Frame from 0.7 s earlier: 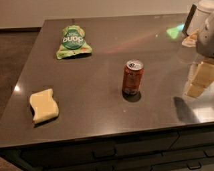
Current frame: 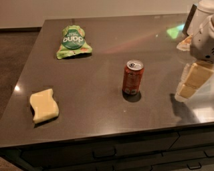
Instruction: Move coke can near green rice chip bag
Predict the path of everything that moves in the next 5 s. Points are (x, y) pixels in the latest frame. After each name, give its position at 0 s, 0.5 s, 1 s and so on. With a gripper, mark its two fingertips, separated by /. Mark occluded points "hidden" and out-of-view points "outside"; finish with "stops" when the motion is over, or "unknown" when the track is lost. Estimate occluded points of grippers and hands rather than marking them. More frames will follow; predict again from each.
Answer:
red coke can: (133, 77) (133, 77) (133, 77) (133, 77) (133, 77) (132, 73) (130, 70) (128, 65) (122, 57) (117, 52) (112, 49)
robot gripper with tan fingers: (178, 99)/(178, 47) (163, 97)/(167, 49) (147, 94)/(156, 51) (135, 92)/(148, 52) (131, 91)/(144, 53) (130, 83)/(140, 54) (128, 76)/(135, 55) (125, 68)/(130, 54) (120, 60)/(124, 46) (114, 54)/(119, 41) (109, 51)/(113, 38)

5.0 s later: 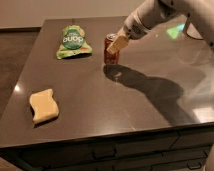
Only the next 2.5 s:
red coke can: (112, 49) (106, 46) (101, 46) (96, 47) (93, 47) (93, 49)
robot gripper with tan fingers: (109, 51)/(113, 38) (103, 48)/(108, 36) (98, 47)/(103, 35) (93, 48)/(98, 36) (90, 49)/(95, 36) (87, 53)/(95, 33)

